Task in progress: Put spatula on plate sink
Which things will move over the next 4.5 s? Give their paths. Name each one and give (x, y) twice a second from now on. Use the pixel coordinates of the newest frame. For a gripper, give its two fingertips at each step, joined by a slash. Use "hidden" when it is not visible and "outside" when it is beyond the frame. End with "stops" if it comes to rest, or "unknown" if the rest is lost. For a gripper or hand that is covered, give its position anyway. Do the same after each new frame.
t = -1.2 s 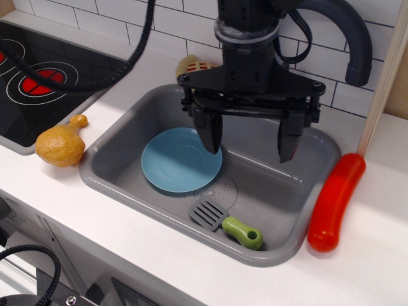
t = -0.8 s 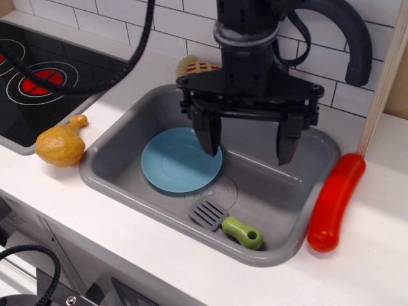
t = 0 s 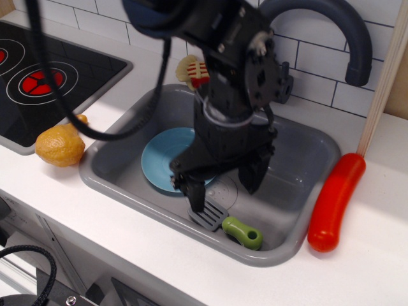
grey spatula with green handle: (226, 223) (226, 223) (226, 223) (231, 220) (236, 215) (237, 202) (217, 173) (195, 162) (199, 159) (203, 170)
black robot gripper: (198, 211)/(252, 193) (212, 228)/(260, 204) (226, 244)/(268, 214) (236, 246)/(267, 225) (244, 244)/(266, 228) (243, 230)/(264, 214) (222, 200)/(243, 185) (199, 188)/(218, 174) (197, 175)/(223, 160) (185, 166)/(227, 145)

